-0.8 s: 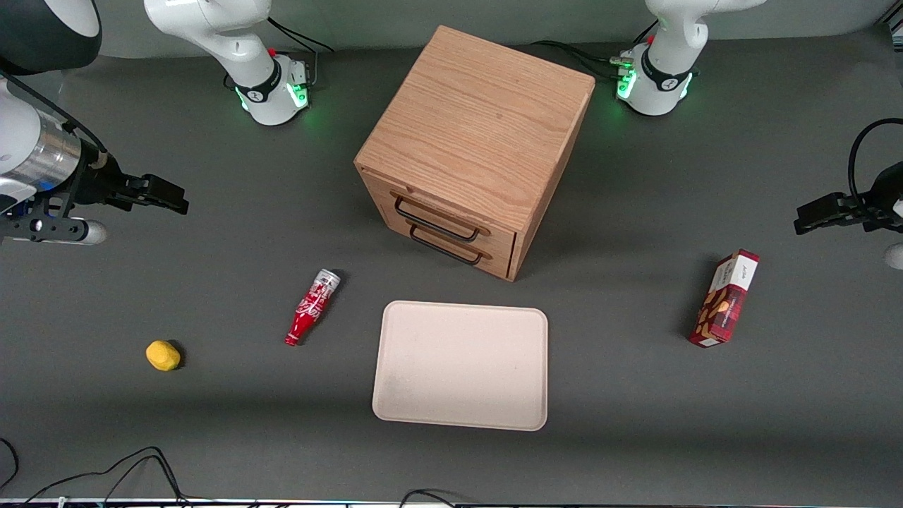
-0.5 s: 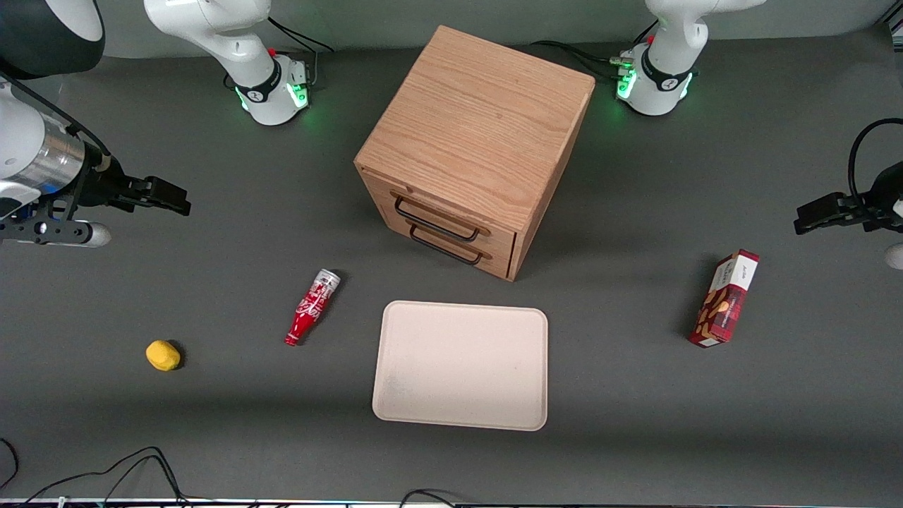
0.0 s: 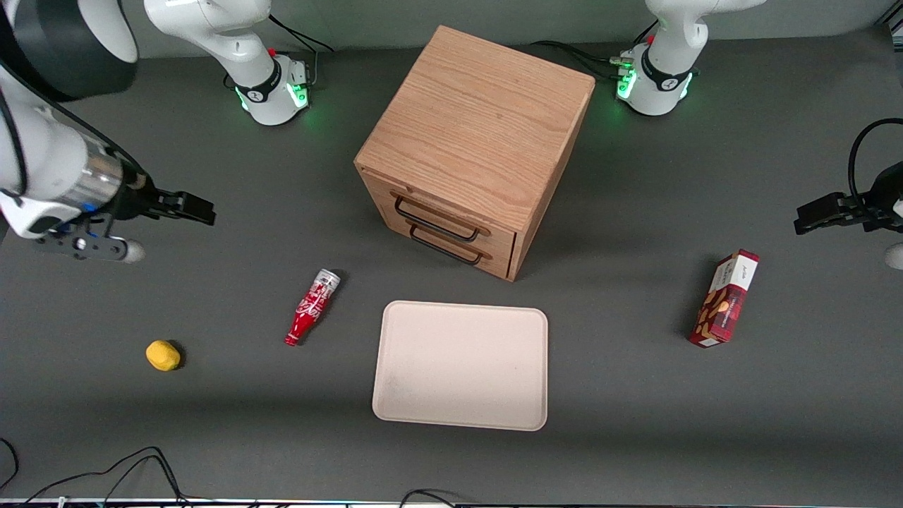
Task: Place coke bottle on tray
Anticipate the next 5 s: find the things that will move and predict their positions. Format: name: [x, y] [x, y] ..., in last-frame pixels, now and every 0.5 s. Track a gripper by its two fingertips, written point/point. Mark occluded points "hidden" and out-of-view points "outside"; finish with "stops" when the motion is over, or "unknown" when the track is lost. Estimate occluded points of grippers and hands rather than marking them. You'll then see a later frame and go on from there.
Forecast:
red coke bottle: [313, 306] [313, 306] [313, 306] [313, 306] [313, 306] [313, 307] [306, 304] [271, 287] [236, 269] [240, 282] [263, 308]
gripper: [161, 214]/[211, 219] [208, 240]/[251, 256] [268, 270]/[300, 292] [287, 287]/[315, 308] [299, 296]/[325, 317] [301, 296]/[327, 317] [308, 301]/[324, 314] [306, 303]/[321, 315] [245, 268]/[266, 282] [188, 259]/[214, 272] [245, 298]/[272, 308]

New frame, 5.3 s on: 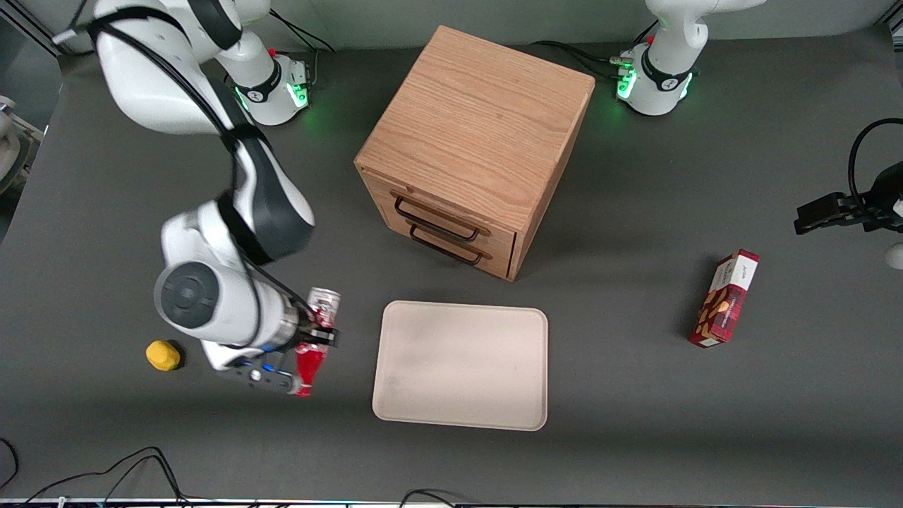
red coke bottle: [316, 339] [366, 358] [383, 360] [390, 357] [394, 358] stops
gripper: [305, 333]/[330, 339] [366, 356]/[390, 358] [371, 357]/[394, 359] [378, 354]/[400, 356] [369, 355]/[404, 358] [367, 355]/[405, 359] [366, 358]/[404, 362] [326, 346]/[367, 352] [236, 280]/[281, 286] [139, 236]/[188, 236] [118, 232]/[167, 232]

